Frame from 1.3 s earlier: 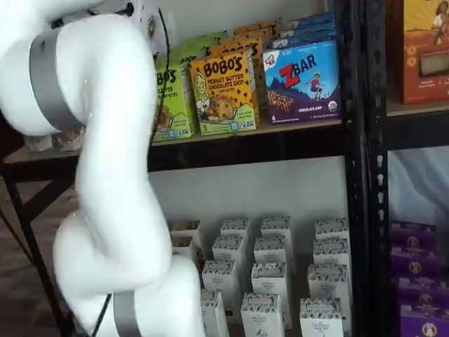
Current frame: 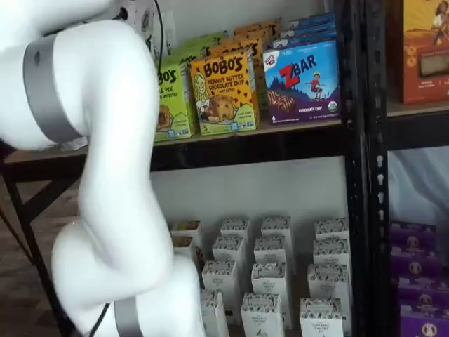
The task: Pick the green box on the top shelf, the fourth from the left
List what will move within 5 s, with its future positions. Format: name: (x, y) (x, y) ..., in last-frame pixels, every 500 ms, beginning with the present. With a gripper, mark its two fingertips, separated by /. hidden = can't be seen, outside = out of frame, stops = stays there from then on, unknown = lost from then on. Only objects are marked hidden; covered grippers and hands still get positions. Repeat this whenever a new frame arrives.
robot gripper: (146, 69)/(100, 76) (157, 65)/(117, 72) (167, 61)/(133, 70) (165, 64)/(142, 73) (160, 69)/(148, 77) (157, 73)/(150, 80) stops

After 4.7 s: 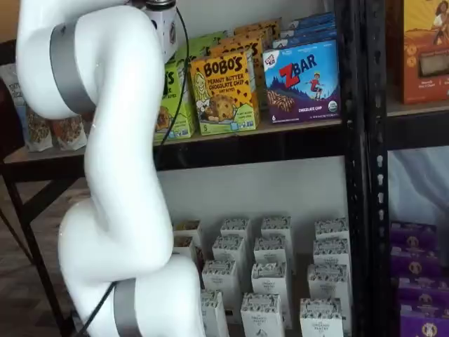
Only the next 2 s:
green Bobo's apple pie box: (166, 102) (166, 100) (162, 99) (156, 97) (147, 96)
robot gripper: (156, 76)/(152, 79) (156, 74)/(152, 77) (152, 71)/(148, 75) (146, 68)/(141, 72) (137, 66)/(132, 69)

